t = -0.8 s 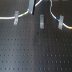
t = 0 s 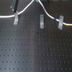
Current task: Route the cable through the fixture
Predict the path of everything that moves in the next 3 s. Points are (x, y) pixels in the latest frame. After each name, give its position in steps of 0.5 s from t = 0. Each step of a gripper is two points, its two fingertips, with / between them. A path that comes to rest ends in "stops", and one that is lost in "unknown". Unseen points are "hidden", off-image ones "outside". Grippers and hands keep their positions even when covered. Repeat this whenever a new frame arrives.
left gripper: (14, 11)/(15, 12) (14, 7)/(15, 8) (13, 2)/(15, 3) outside outside outside outside
right gripper: (36, 1)/(37, 2) (38, 1)/(39, 2) (39, 1)/(40, 2) (39, 2)/(41, 2) (39, 2)/(41, 2) (38, 3)/(40, 3) (37, 5)/(39, 6)

